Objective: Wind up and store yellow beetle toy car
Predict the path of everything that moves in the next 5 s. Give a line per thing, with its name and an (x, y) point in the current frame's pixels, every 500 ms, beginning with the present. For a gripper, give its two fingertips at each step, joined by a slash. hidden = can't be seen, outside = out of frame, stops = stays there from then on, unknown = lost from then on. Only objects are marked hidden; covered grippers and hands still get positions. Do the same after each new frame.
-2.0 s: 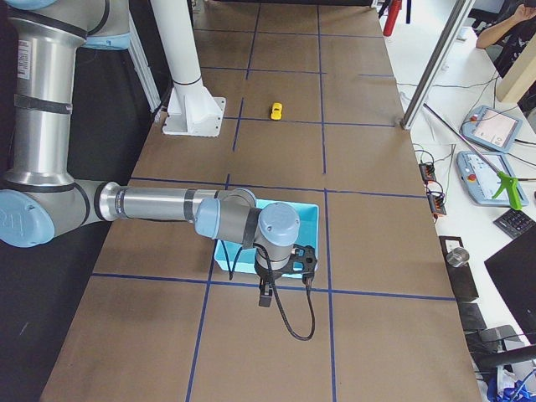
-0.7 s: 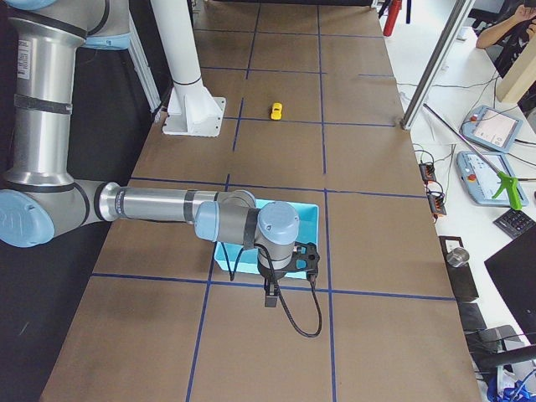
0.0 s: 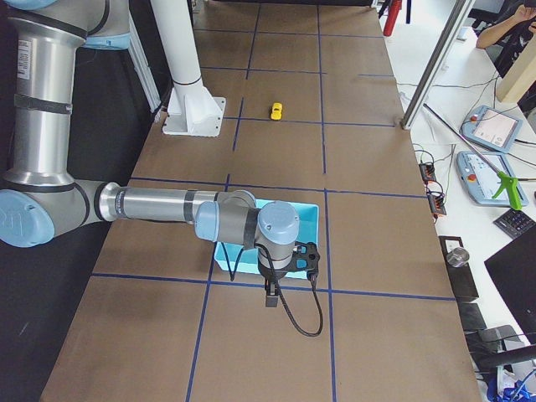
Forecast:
right gripper: outside outside outside outside outside (281, 55)/(301, 51) (277, 70)/(297, 68) (272, 86)/(292, 85) (269, 98)/(289, 99) (268, 102)/(288, 103) (267, 106)/(287, 107)

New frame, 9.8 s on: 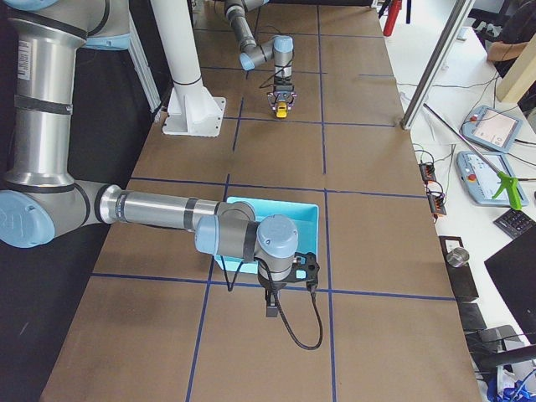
yellow beetle toy car: (281, 110) (281, 107) (281, 105) (281, 110) (280, 120) (279, 130) (277, 152) (275, 175) (274, 184) stops
left gripper: (266, 290)/(281, 290) (266, 290)/(281, 290) (266, 290)/(281, 290) (266, 290)/(281, 290) (266, 290)/(281, 290) (266, 290)/(281, 290) (266, 290)/(281, 290) (266, 290)/(281, 290) (267, 288)/(282, 288) (268, 284)/(283, 283) (267, 277)/(282, 274)

